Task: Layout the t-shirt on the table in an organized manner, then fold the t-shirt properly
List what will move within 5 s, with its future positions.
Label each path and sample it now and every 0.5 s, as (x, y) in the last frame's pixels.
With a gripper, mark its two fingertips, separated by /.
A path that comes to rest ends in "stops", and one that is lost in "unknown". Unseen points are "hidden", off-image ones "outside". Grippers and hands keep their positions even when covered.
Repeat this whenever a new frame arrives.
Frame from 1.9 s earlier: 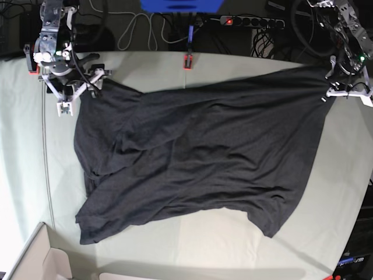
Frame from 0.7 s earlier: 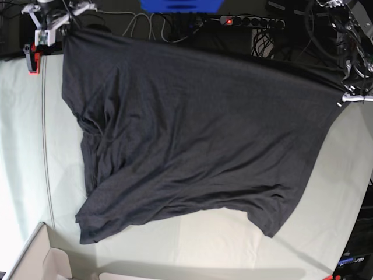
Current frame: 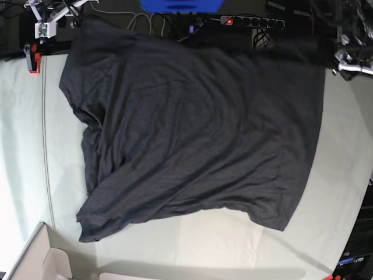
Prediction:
robot's left gripper: (353, 73)/(344, 80) outside/(366, 131) (329, 203)/(315, 212) (323, 184)/(310, 191) (317, 179)/(303, 185) (312, 180)/(298, 186) (316, 172)/(315, 172) (340, 173)/(339, 174) (355, 152)/(337, 166) (330, 74)/(312, 88) (318, 72)/(310, 76)
robot's right gripper: (78, 28)/(64, 28) (60, 62)/(46, 62) (59, 99)/(45, 99) (56, 98)/(42, 99) (56, 95)/(42, 96) (56, 95)/(42, 96) (56, 94)/(42, 95) (56, 95)/(42, 96) (57, 95)/(43, 96) (58, 95)/(42, 96) (59, 91)/(43, 92)

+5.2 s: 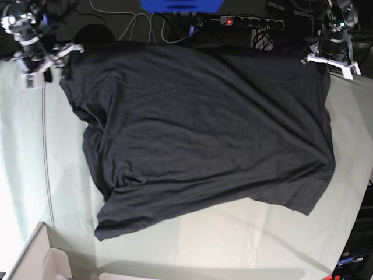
dark grey t-shirt: (197, 127) (197, 127) (200, 128) (199, 143) (181, 215) (153, 260) (125, 260) (144, 240) (162, 221) (152, 236) (129, 253)
robot's left gripper: (316, 75)/(314, 75) (310, 80)/(309, 81) (335, 92)/(334, 93) (350, 115)/(349, 115) outside outside outside (319, 207)/(318, 208) (342, 190)/(341, 191) outside outside
robot's right gripper: (71, 81)/(55, 82) (82, 72)/(66, 73) (79, 72)/(77, 72) (61, 104)/(59, 104) (20, 250)/(17, 250) outside outside (46, 187)/(44, 188) (39, 170)/(37, 170) outside outside

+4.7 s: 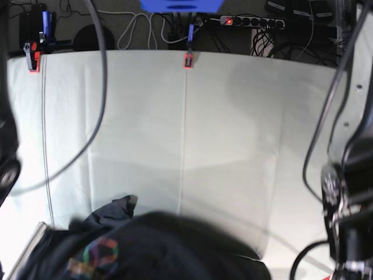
dark grey t-shirt: (140, 252) (122, 253) (120, 241) (171, 186) (177, 168) (177, 163) (180, 154) (182, 146) (184, 139) stops
robot's left gripper: outside outside outside (304, 188)/(303, 189) (304, 125)/(303, 125) (314, 114)/(313, 115) (342, 119)/(341, 119) (333, 95)/(325, 99) (362, 134)/(350, 142) (309, 199)/(294, 202) (287, 195)/(272, 196)
robot's right gripper: outside outside (23, 255)/(21, 256) (54, 172)/(52, 172) (75, 111)/(73, 111) (66, 96)/(64, 96) (52, 86)/(50, 86) (59, 75)/(50, 75) (25, 78)/(14, 74) (21, 79)/(10, 75) (20, 80)/(9, 77)

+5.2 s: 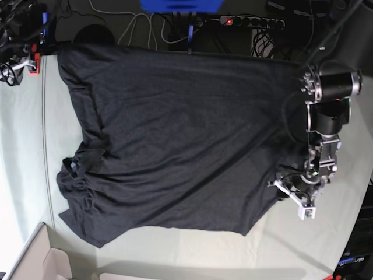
dark grey t-shirt: (184, 139) (184, 139) (186, 139) (186, 139) (186, 139) (186, 139) (186, 139) (182, 138) (171, 135) (166, 134) (166, 134)
robot's left gripper: (296, 201)/(281, 202) (293, 185)/(278, 185) (307, 186)/(307, 186) (322, 188)/(322, 188) (315, 195)/(298, 199) (310, 182)/(282, 192) (296, 187)/(295, 187) (259, 185)/(258, 185) (222, 136)/(222, 135) (244, 186)/(225, 176) (236, 184)/(218, 179)

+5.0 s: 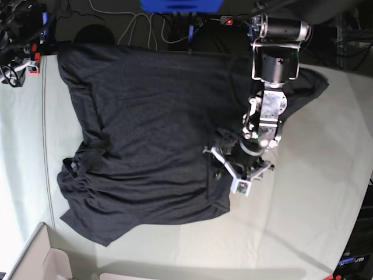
dark grey t-shirt: (166, 134) (166, 134) (166, 134) (187, 145) (190, 147) (190, 146) (191, 145) (191, 144) (191, 139) stops
robot's left gripper: (236, 184)/(218, 179) (230, 181)/(225, 180) (212, 184)/(211, 184) (284, 244)/(283, 244) (302, 241)/(301, 240) (339, 251)/(327, 253) (336, 231)/(316, 234) (339, 225)/(317, 229) (355, 205)/(334, 212) (339, 204)/(318, 208) (346, 156)/(329, 167)
robot's right gripper: (22, 85)/(10, 83) (25, 87)/(14, 85) (25, 91)/(14, 88) (22, 89)/(11, 87) (22, 84)/(10, 81) (19, 79)/(7, 78) (18, 73)/(6, 72) (18, 74)/(6, 72) (18, 74)/(7, 72) (19, 73)/(7, 72) (36, 111)/(22, 114)

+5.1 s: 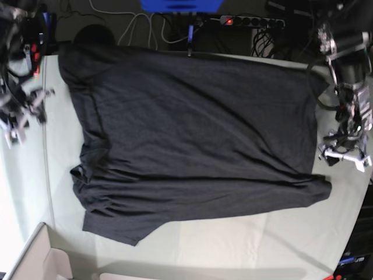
robot's left gripper: (347, 154)/(330, 165) (334, 112)/(316, 122) (331, 109)/(320, 115) (327, 111)/(326, 111) (332, 108)/(331, 108) (332, 108)/(332, 109) (340, 106)/(340, 106) (335, 91)/(324, 101) (319, 91)/(304, 101) (322, 91)/(321, 92) (333, 73)/(333, 74)
robot's right gripper: (44, 124)/(28, 128) (95, 140)/(77, 146) (105, 155)/(88, 159) (100, 152)/(94, 153) (66, 145)/(65, 145) (48, 136)/(47, 136) (33, 127)/(18, 123) (47, 115)/(30, 112) stops

